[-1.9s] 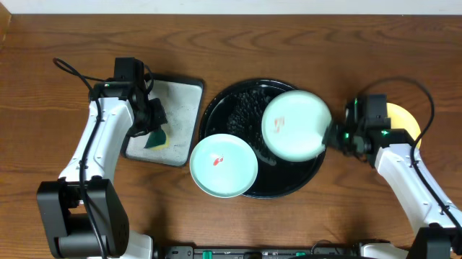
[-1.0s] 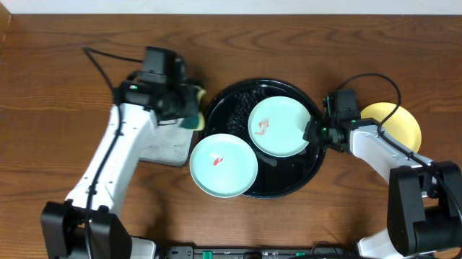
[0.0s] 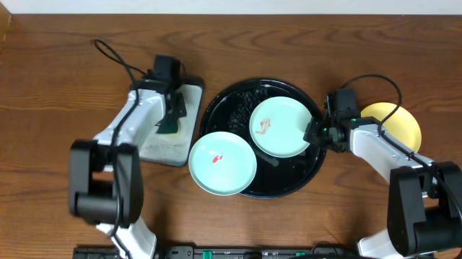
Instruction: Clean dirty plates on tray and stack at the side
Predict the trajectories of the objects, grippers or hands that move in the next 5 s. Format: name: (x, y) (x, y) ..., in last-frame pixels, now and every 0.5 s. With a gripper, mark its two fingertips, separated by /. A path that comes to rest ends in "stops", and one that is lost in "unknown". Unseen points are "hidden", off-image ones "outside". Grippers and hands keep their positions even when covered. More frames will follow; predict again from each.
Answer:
green and yellow sponge: (168, 121) (169, 122) (173, 106) (244, 97) (276, 122) (273, 125) (286, 123) (283, 118) (284, 112) (283, 116) (288, 126)
robot's left gripper: (167, 114)/(169, 113) (169, 117)/(172, 116) (171, 106)/(173, 105) (246, 85)/(248, 85) (282, 125)/(284, 125) (264, 117)/(266, 118) (285, 114)/(287, 114) (276, 114)/(278, 114) (276, 97)/(278, 98) (282, 107)/(284, 108) (276, 129)/(278, 130)

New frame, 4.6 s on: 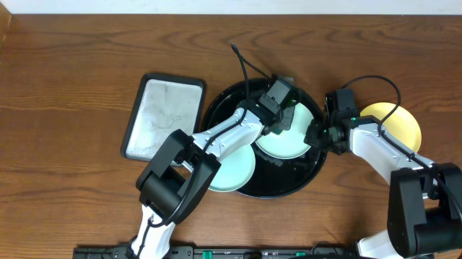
light green plate: (284, 129) (285, 129) (286, 129) (285, 129) (284, 128) (282, 131) (283, 133) (285, 130) (286, 124) (288, 118) (291, 116)
green and yellow sponge: (283, 117) (289, 128) (295, 139) (278, 124) (273, 117) (246, 90) (222, 87) (205, 98) (189, 107) (173, 115) (167, 118)
robot's left gripper: (279, 114)/(281, 114) (278, 130)/(280, 130) (297, 134)/(300, 134) (272, 115)/(274, 115) (263, 109)/(266, 110) (234, 84)/(236, 85) (218, 85)/(220, 86) (169, 105)/(171, 105) (165, 109)/(168, 108) stops
robot's right gripper: (312, 140)/(312, 140) (312, 140)/(312, 140) (313, 141)/(313, 141) (313, 141)/(313, 141) (313, 140)/(313, 140) (312, 142)/(312, 142) (312, 141)/(312, 141) (325, 119)/(325, 119) (332, 104)/(332, 104) (317, 105)/(317, 105) (313, 106)/(313, 106)

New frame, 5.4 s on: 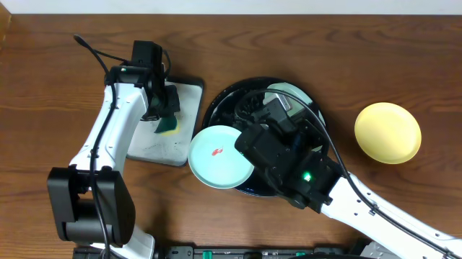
light green plate: (294, 117) (294, 118) (295, 119) (293, 117) (294, 115) (294, 114) (293, 114) (328, 112) (386, 111) (387, 124) (388, 132)
robot's right gripper: (313, 106)/(313, 106) (313, 106)/(313, 106) (313, 106)/(313, 106) (313, 106)/(313, 106) (318, 107)/(318, 107) (320, 106)/(320, 106) (320, 107)/(320, 107) (358, 108)/(358, 108) (425, 136)/(425, 136) (418, 133)/(426, 143) (335, 121)/(348, 124)

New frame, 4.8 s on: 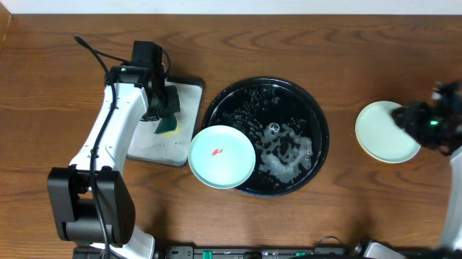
light green plate: (222, 157) (223, 162) (224, 168) (240, 157) (260, 141) (262, 139) (262, 139) (262, 140) (269, 141) (272, 141) (273, 140)
green and yellow sponge: (167, 118) (167, 118) (167, 118) (167, 118) (167, 118) (167, 118) (167, 118) (167, 118) (164, 123) (163, 130) (166, 126)
robot's left gripper: (164, 110)/(169, 110) (164, 111)/(169, 110) (164, 111)/(169, 110) (164, 111)/(169, 110) (164, 111)/(169, 110) (164, 111)/(169, 110) (164, 111)/(169, 110) (164, 110)/(169, 109) (159, 113)/(162, 113) (162, 122)/(165, 122) (161, 124)/(163, 124)
robot's right gripper: (386, 113)/(399, 122) (273, 146)/(286, 143) (250, 174)/(255, 174) (274, 153)/(274, 153) (288, 135)/(299, 132) (290, 145)/(299, 145) (290, 132)/(299, 131) (291, 135)/(291, 135) (300, 139)/(300, 139) (304, 139)/(304, 139) (304, 139)/(304, 139)

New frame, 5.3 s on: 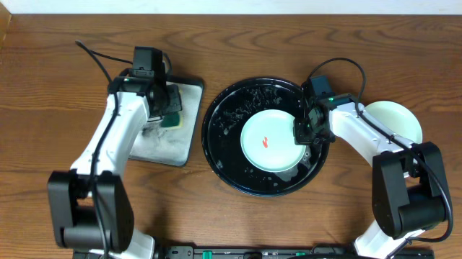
green and yellow sponge: (171, 114) (246, 119) (264, 130) (265, 133) (262, 132) (265, 133) (268, 134) (275, 133) (273, 141) (269, 135) (234, 126)
robot's left gripper: (170, 104)/(173, 104) (247, 115)/(250, 115) (272, 132)/(275, 132) (257, 124)/(260, 125) (272, 125)/(275, 125) (273, 132)/(275, 132) (251, 125)/(254, 126) (275, 126)/(278, 126) (274, 140)/(278, 140) (252, 127)/(256, 127) (243, 111)/(247, 112)

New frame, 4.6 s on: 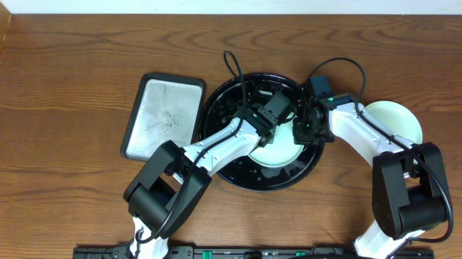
light green plate: (274, 137) (275, 139) (276, 141) (281, 137) (288, 130) (295, 122) (296, 113) (289, 119) stops
green and yellow sponge: (268, 133) (226, 124) (184, 115) (166, 114) (164, 117) (162, 121) stops
robot's left gripper: (251, 124)/(254, 125) (233, 101)/(238, 101) (176, 94)/(182, 93) (160, 110)/(170, 108) (154, 112)/(181, 109) stops
robot's right gripper: (304, 139)/(304, 139) (308, 142)/(308, 142) (309, 141)/(309, 141) (305, 139)/(305, 139) (312, 118)/(312, 118) (323, 110)/(323, 110) (318, 104)/(318, 104) (301, 106)/(301, 106) stops

